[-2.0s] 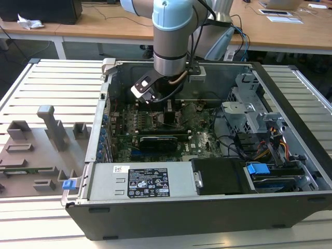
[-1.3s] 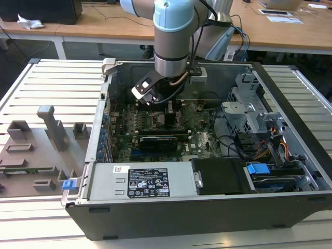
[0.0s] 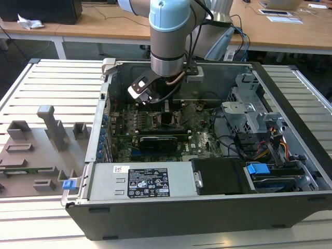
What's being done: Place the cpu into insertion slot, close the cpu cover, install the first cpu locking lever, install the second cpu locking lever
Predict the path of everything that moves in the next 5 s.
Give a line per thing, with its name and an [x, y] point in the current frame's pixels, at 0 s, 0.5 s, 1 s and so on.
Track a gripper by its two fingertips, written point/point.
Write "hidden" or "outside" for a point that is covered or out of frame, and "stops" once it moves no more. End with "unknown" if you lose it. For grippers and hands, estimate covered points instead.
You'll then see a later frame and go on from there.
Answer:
gripper: [166, 127]/[165, 114] [165, 127]/[165, 114] [165, 126]/[165, 114] [165, 126]/[165, 113] [165, 122]/[164, 116] [163, 120]/[163, 118] [163, 119]/[163, 119] [163, 120]/[163, 120] [167, 120]/[167, 120] [168, 119]/[168, 119] [169, 112]/[169, 112]

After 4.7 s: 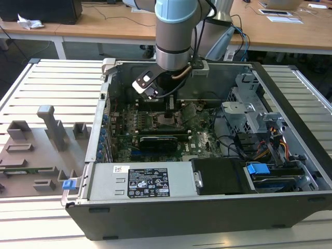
gripper: [169, 117]/[169, 117] [169, 108]/[169, 108] [170, 103]/[170, 102] [170, 99]/[170, 99] [170, 99]/[170, 99] [171, 99]/[171, 99] [181, 99]/[181, 99] [191, 99]/[191, 99] [201, 99]/[201, 99] [202, 102]/[202, 102] [202, 105]/[202, 105]

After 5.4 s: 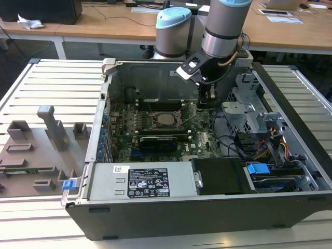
hinged metal CPU cover: [188, 113] [186, 112] [182, 110] [179, 110] [177, 110] [172, 111] [169, 115] [167, 119] stops
gripper: [201, 108]/[201, 108] [197, 109]/[197, 109] [193, 109]/[193, 109] [188, 109]/[188, 109] [185, 109]/[185, 109] [183, 110]/[183, 109] [181, 110]/[181, 110] [176, 113]/[176, 113] [166, 116]/[166, 115] [157, 117]/[157, 117] [155, 118]/[155, 118]

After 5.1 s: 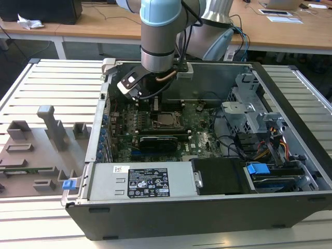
gripper: [155, 118]/[154, 118] [157, 118]/[157, 118] [163, 118]/[163, 118] [168, 118]/[168, 118] [169, 109]/[169, 109] [170, 102]/[170, 102] stops

